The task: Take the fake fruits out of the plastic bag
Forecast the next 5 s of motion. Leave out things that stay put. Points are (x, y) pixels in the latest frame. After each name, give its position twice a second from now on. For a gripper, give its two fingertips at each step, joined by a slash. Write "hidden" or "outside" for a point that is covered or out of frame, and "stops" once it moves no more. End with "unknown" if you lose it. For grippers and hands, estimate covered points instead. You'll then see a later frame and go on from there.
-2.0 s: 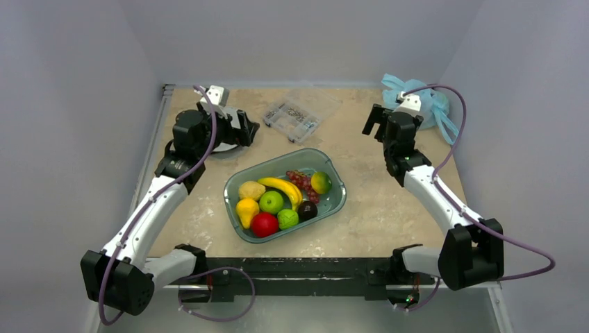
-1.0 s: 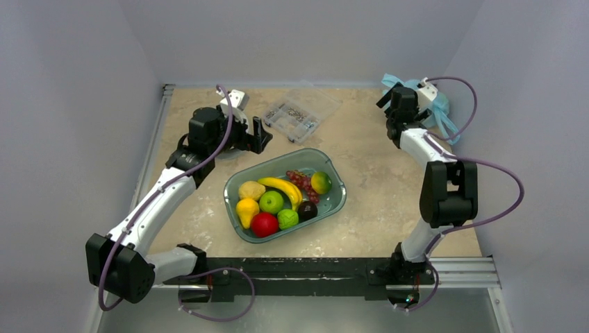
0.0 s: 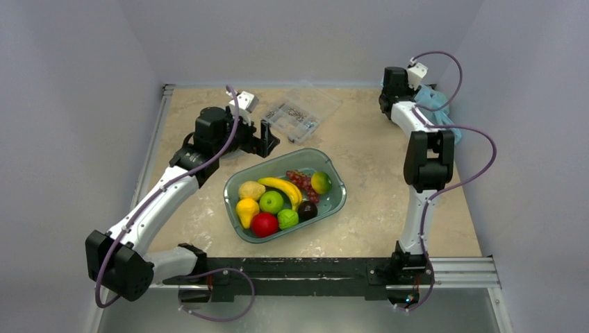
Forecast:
light blue plastic bag: (422, 108) (408, 120) (388, 153) (380, 166) (379, 169) (378, 171) (376, 173) (377, 179) (377, 182) stops
robot's left gripper: (257, 130)/(278, 140) (261, 134)/(282, 145) (265, 139)/(285, 152) (270, 139)/(288, 152) (289, 160)/(305, 177) (332, 159)/(351, 174) (350, 158)/(368, 172) (357, 166)/(372, 178) (368, 178)/(370, 179) (368, 186)/(368, 186) (358, 197)/(358, 197)
robot's right gripper: (400, 95)/(406, 99) (392, 124)/(392, 124) (380, 166)/(380, 166) (367, 187)/(368, 187) (368, 173)/(380, 178) (391, 151)/(403, 160) (378, 169)/(379, 170) (391, 155)/(400, 161) (391, 162)/(400, 167) (393, 166)/(393, 166) (402, 145)/(402, 145)

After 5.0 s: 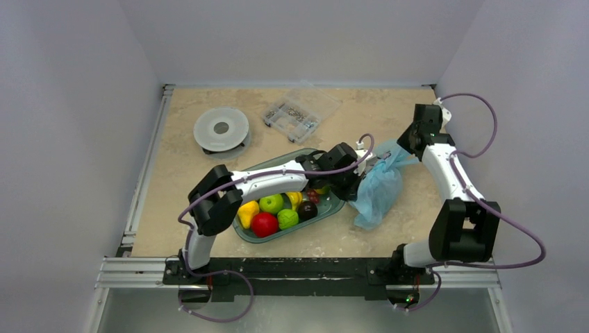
robot's left gripper: (357, 199)/(357, 199) (357, 203)/(357, 203) (356, 195)/(365, 203) (364, 164)/(374, 170) (368, 169)/(375, 173) (373, 174)/(373, 174) (370, 178)/(370, 178) (367, 197)/(367, 197) (360, 196)/(369, 203) (367, 162)/(381, 171) (372, 175)/(373, 175)
robot's right gripper: (404, 143)/(404, 143) (397, 144)/(406, 149) (384, 165)/(394, 170) (382, 165)/(392, 169) (384, 164)/(391, 167) (381, 165)/(391, 169) (390, 167)/(390, 167) (401, 160)/(401, 160) (402, 152)/(402, 152) stops

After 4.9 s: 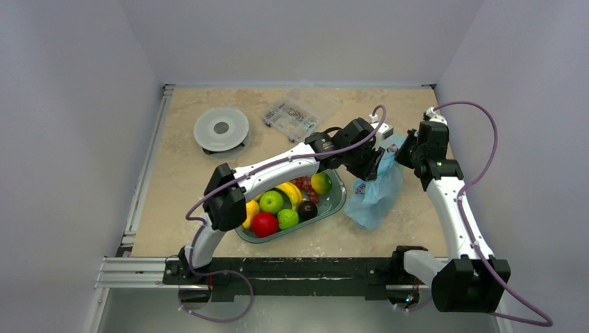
light blue plastic bag: (376, 185) (373, 184) (372, 185) (372, 185) (372, 186) (374, 186) (375, 186) (375, 186) (375, 186) (375, 182) (378, 169)
robot's left gripper: (370, 173)/(375, 177) (359, 182)/(359, 182) (357, 192)/(357, 192) (358, 192)/(358, 192) (359, 193)/(359, 193) (356, 192)/(360, 195) (360, 166)/(372, 176) (364, 175)/(366, 176) (365, 172)/(365, 172) (367, 177)/(367, 177) (387, 184)/(387, 184)
robot's right gripper: (398, 153)/(398, 153) (400, 157)/(400, 157) (399, 149)/(408, 153) (404, 153)/(427, 171) (401, 173)/(418, 195) (399, 170)/(412, 183) (400, 165)/(403, 167) (389, 167)/(405, 189) (390, 165)/(400, 187) (403, 117)/(403, 117) (365, 100)/(366, 100)

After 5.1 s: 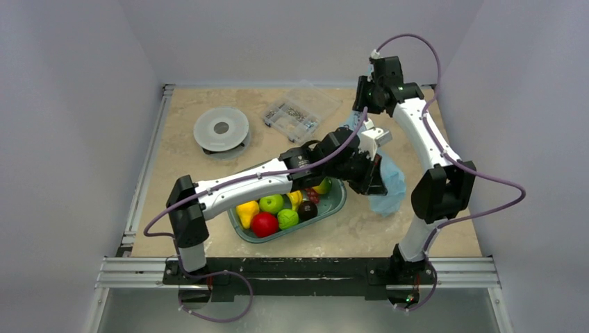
light blue plastic bag: (378, 167) (374, 163) (376, 160) (377, 168) (375, 173) (374, 175) (374, 172) (376, 164) (385, 126) (370, 133) (369, 142)
small orange fruit: hidden hidden hidden hidden hidden hidden hidden (365, 167) hidden (352, 156) (353, 162)
green-orange mango: hidden hidden hidden hidden hidden hidden hidden (379, 168) hidden (363, 143) (365, 145)
robot's left gripper: (386, 192)/(386, 192) (361, 204)/(376, 215) (331, 162)/(349, 171) (359, 164)/(375, 166) (365, 164)/(365, 164) (356, 170)/(356, 170) (356, 171)/(356, 171) (341, 179)/(341, 179) (343, 184)/(343, 184) (354, 172)/(355, 172) (333, 163)/(351, 170)
robot's right gripper: (355, 107)/(362, 108) (374, 129)/(399, 132) (371, 162)/(387, 165) (370, 181)/(370, 181) (371, 178)/(373, 179) (365, 158)/(376, 160) (363, 165)/(367, 165) (411, 124)/(411, 124) (416, 61)/(416, 61) (390, 94)/(396, 95) (371, 132)/(400, 135)

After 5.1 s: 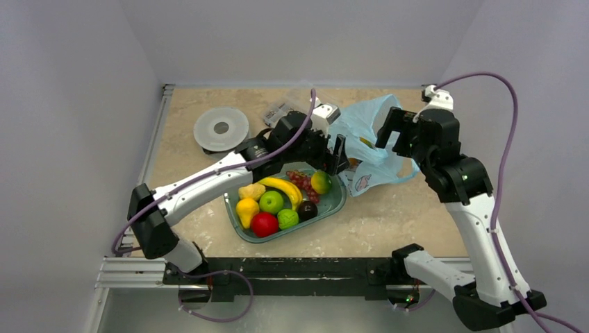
light blue plastic bag: (369, 143) (366, 141) (367, 143) (370, 154) (368, 151) (370, 156) (372, 163) stops
green-orange mango: (365, 145) hidden hidden (367, 154) (365, 149) (367, 153) (371, 158) (375, 155) hidden hidden hidden
small green fruit: hidden hidden hidden hidden (339, 150) hidden hidden (349, 161) (349, 161) (350, 157) (352, 154)
robot's left gripper: (330, 154)/(350, 166) (353, 145)/(371, 171) (354, 140)/(354, 140) (327, 142)/(327, 142) (334, 140)/(334, 140) (333, 140)/(333, 140) (321, 144)/(321, 144) (327, 150)/(327, 150) (327, 151)/(327, 151) (323, 148)/(323, 148) (322, 139)/(322, 139)
robot's right gripper: (380, 132)/(410, 139) (407, 150)/(431, 164) (408, 175)/(408, 175) (410, 180)/(424, 192) (374, 150)/(382, 151) (363, 153)/(363, 153) (369, 191)/(369, 191) (364, 163)/(373, 170) (357, 162)/(367, 169) (355, 160)/(365, 166) (361, 152)/(369, 156)

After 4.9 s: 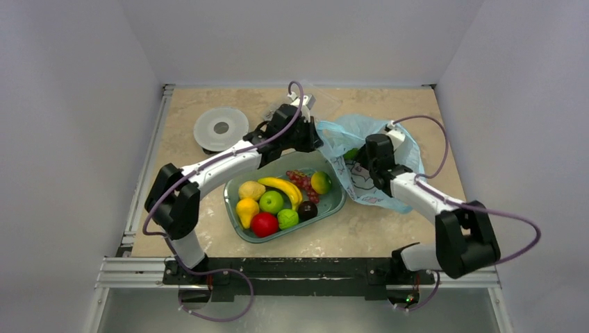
small orange fruit: hidden (350, 172) (329, 197) (326, 201) stops
green-orange mango: hidden (375, 154) (377, 157) (377, 157) (377, 157) hidden hidden hidden (376, 149) stops
small green fruit: (352, 154) hidden hidden hidden hidden (349, 154) hidden hidden hidden (354, 158) (362, 166)
robot's right gripper: (360, 153)/(368, 157) (351, 171)/(360, 173) (322, 195)/(332, 193) (317, 195)/(337, 192) (350, 172)/(362, 175) (351, 156)/(363, 163) (341, 147)/(359, 157) (337, 137)/(355, 148) (341, 134)/(355, 142) (348, 150)/(362, 158) (355, 164)/(371, 171)

